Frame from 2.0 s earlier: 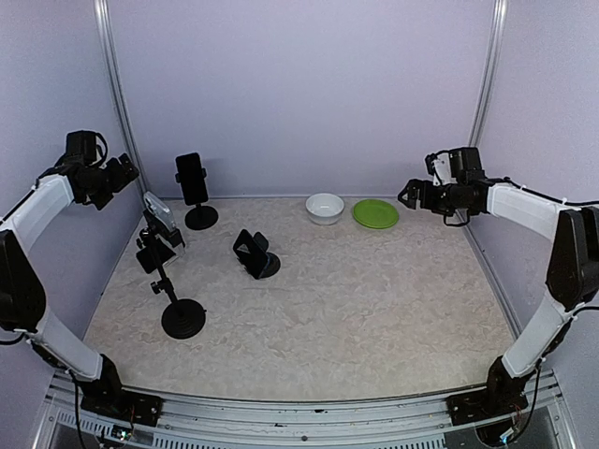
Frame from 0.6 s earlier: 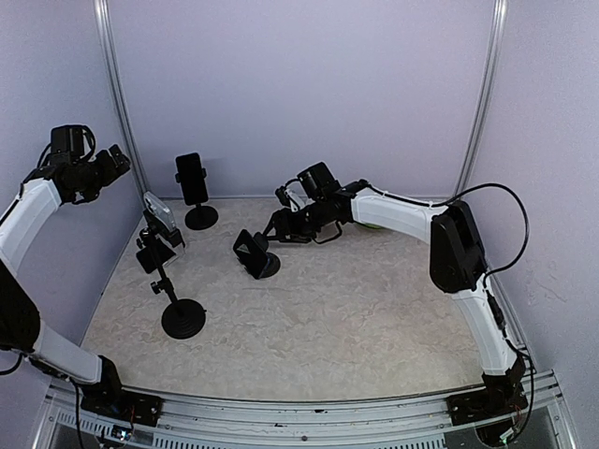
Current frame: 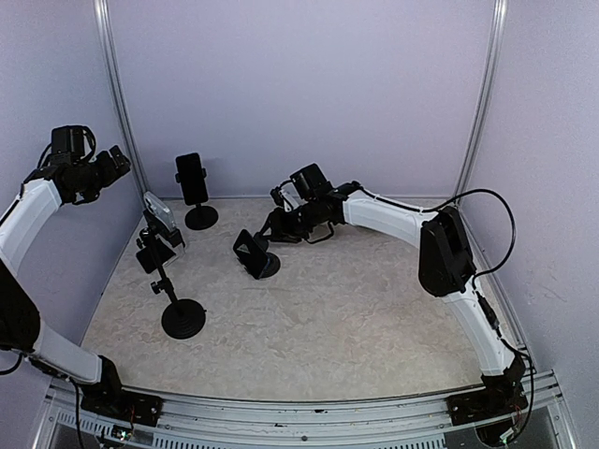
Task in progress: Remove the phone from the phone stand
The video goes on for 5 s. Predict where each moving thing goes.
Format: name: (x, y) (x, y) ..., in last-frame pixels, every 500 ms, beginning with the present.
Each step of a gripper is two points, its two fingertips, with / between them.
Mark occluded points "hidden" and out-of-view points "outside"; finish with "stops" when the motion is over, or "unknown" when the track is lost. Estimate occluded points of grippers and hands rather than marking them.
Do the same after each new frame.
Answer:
black smartphone: (250, 254) (253, 254) (257, 254) (277, 254) (308, 257) (338, 263) (347, 269) stops
short dark phone stand: (260, 257) (264, 258) (267, 258) (287, 257) (318, 261) (347, 268) (356, 273) stops
robot's left gripper: (102, 183)/(129, 162) (102, 183)/(129, 163) (102, 169)/(129, 148) (136, 119)/(167, 101) (214, 121)/(251, 113) (271, 149)/(310, 147) (313, 211)/(351, 204) (325, 252)/(361, 240) (337, 275)/(371, 264) (335, 293)/(366, 279) (342, 292)/(369, 274)
robot's right gripper: (260, 238)/(271, 240) (263, 242)/(265, 243) (267, 241)/(268, 241) (291, 240)/(292, 240) (332, 244)/(332, 245) (356, 253)/(357, 253) (365, 259)/(365, 260) stops

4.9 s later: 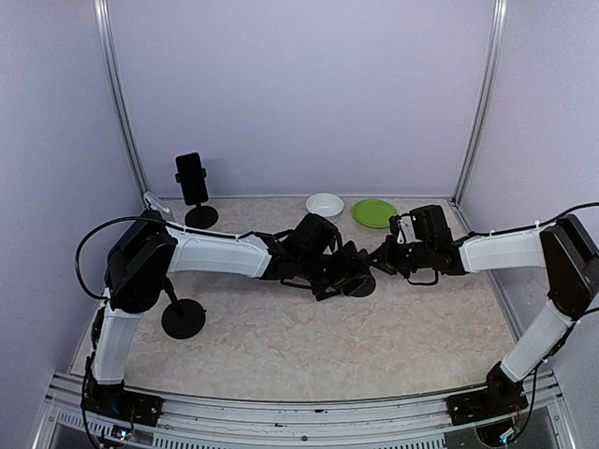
black smartphone: (348, 269) (348, 269) (348, 269) (351, 264) (356, 251) (352, 238) (348, 232) (342, 223) (338, 214) (335, 208) (331, 205)
short dark phone stand: (357, 274) (357, 274) (357, 274) (358, 273) (361, 270) (373, 265) (390, 261) (397, 259) (397, 259) (397, 259) (405, 254)
robot's left gripper: (341, 292)/(369, 275) (341, 295)/(367, 278) (348, 295)/(369, 280) (348, 294)/(369, 279) (354, 283)/(376, 270) (349, 262)/(372, 252) (340, 263)/(365, 255) (334, 253)/(359, 246) (329, 243)/(354, 236) (328, 237)/(353, 231) (326, 235)/(351, 228)
robot's right gripper: (367, 260)/(367, 260) (367, 260)/(367, 260) (367, 260)/(367, 260) (368, 259)/(368, 259) (369, 255)/(369, 255) (382, 254)/(382, 255) (402, 249)/(402, 250) (405, 233)/(419, 236) (400, 268)/(414, 273) (380, 283)/(389, 287) (382, 281)/(390, 285)

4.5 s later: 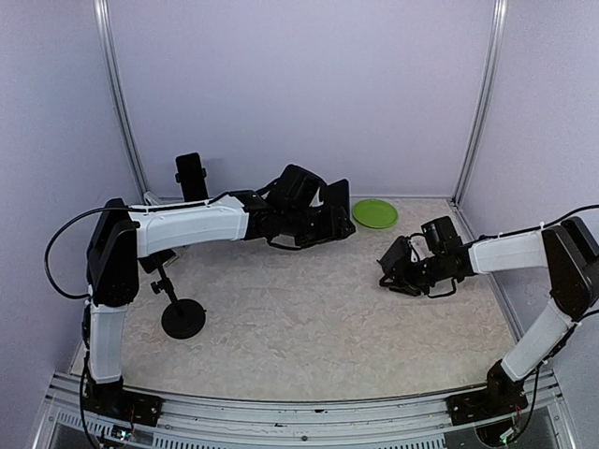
black smartphone: (335, 208) (331, 205) (328, 202) (326, 201) (326, 201) (326, 199) (323, 198) (318, 197) stops
short dark phone stand: (397, 259) (405, 254) (414, 249) (410, 250) (404, 255) (404, 255) (404, 255) (404, 255) (405, 254) (392, 240) (400, 239)
robot's left gripper: (328, 237)/(353, 231) (326, 235)/(351, 228) (322, 232)/(346, 225) (319, 230)/(343, 223) (319, 229)/(343, 222) (319, 227)/(343, 221) (317, 226)/(341, 219) (311, 226)/(335, 219) stops
robot's right gripper: (380, 283)/(389, 287) (382, 281)/(390, 285) (404, 270)/(412, 274) (396, 276)/(404, 278) (401, 292)/(411, 295) (396, 257)/(420, 270) (396, 239)/(424, 258) (397, 245)/(423, 263) (398, 245)/(418, 256) (384, 235)/(403, 239) (393, 236)/(411, 236)

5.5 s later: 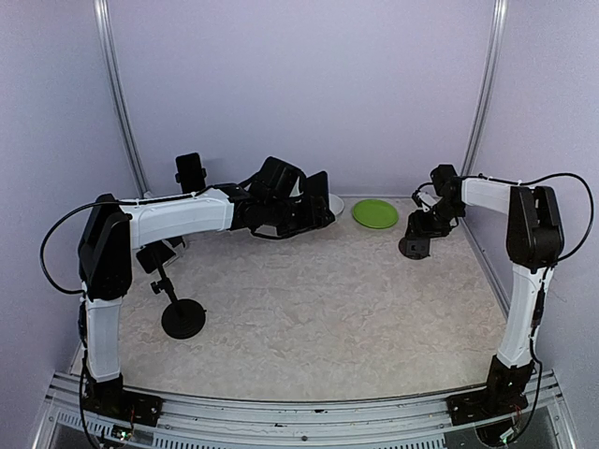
black smartphone: (315, 198) (327, 203) (330, 201) (334, 200) (335, 201) (333, 205) (339, 206) (373, 216) (399, 247) (420, 278) (432, 288)
robot's left gripper: (309, 227)/(333, 219) (319, 232)/(343, 225) (323, 231)/(349, 225) (326, 230)/(352, 224) (327, 229)/(353, 224) (324, 232)/(351, 227) (322, 232)/(358, 229) (305, 191)/(345, 196) (266, 159)/(304, 162) (261, 158)/(294, 161) (263, 146)/(295, 147)
robot's right gripper: (409, 237)/(426, 236) (408, 224)/(435, 224) (392, 185)/(416, 193) (350, 187)/(364, 198) (337, 196)/(346, 204) (337, 209)/(339, 210) (341, 208)/(343, 209) (378, 212)/(380, 213) (409, 260)/(411, 261) (431, 294)/(433, 295) (441, 287)/(442, 288)

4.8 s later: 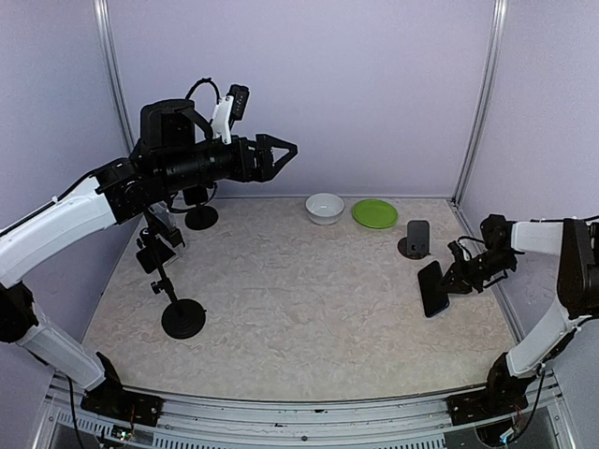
tall black clamp stand: (172, 281) (172, 281) (172, 281) (172, 281) (172, 281) (172, 281) (172, 281) (172, 281) (172, 280) (179, 276) (216, 271)
smartphone in clear case: (164, 221) (164, 221) (164, 221) (164, 221) (164, 221) (164, 221) (164, 221) (164, 221) (164, 219) (180, 218) (224, 217)
robot's left gripper: (263, 148)/(295, 150) (268, 148)/(299, 148) (264, 145)/(295, 142) (217, 137)/(248, 125) (161, 142)/(191, 129) (125, 157)/(153, 158) (140, 188)/(167, 203) (157, 196)/(185, 218) (160, 191)/(185, 211) (174, 188)/(195, 208) (233, 183)/(249, 206)
robot's right gripper: (438, 288)/(440, 289) (435, 285)/(436, 286) (444, 285)/(449, 289) (446, 252)/(462, 263) (405, 215)/(419, 222) (381, 201)/(394, 208) (376, 195)/(388, 203) (372, 198)/(383, 207) (370, 199)/(382, 208) (370, 201)/(382, 210) (372, 204)/(383, 213)

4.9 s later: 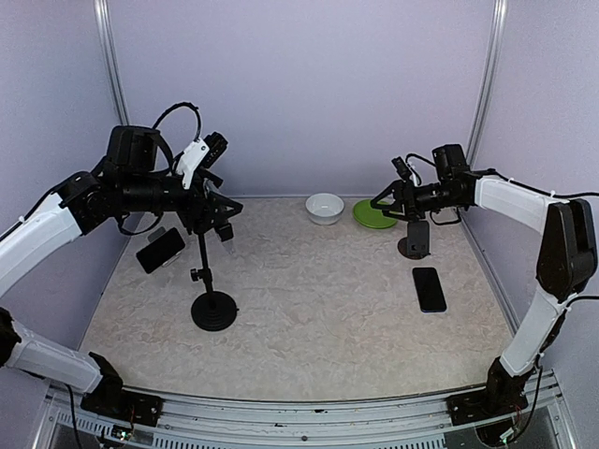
tall black clamp stand: (212, 271) (254, 266) (277, 263) (277, 262) (278, 260) (278, 261) (277, 262) (277, 262) (277, 262) (283, 258) (292, 253)
smartphone in clear case: (219, 217) (269, 215) (291, 214) (291, 210) (295, 207) (291, 208) (290, 212) (290, 212) (290, 210) (295, 210) (297, 210)
robot's left gripper: (223, 184)/(240, 207) (288, 180)/(300, 206) (309, 182)/(316, 210) (280, 165)/(292, 199) (239, 155)/(259, 181) (212, 231)/(235, 239) (213, 298)/(231, 295) (226, 322)/(240, 313) (248, 324)/(256, 317) (264, 311)/(270, 306) (270, 290)/(277, 287)
robot's right gripper: (371, 205)/(383, 213) (379, 201)/(389, 208) (378, 189)/(385, 194) (352, 190)/(357, 194) (327, 181)/(330, 181) (315, 189)/(317, 189) (315, 221)/(322, 224) (295, 270)/(306, 273) (291, 284)/(300, 288) (298, 291)/(304, 293) (308, 295)/(314, 297)

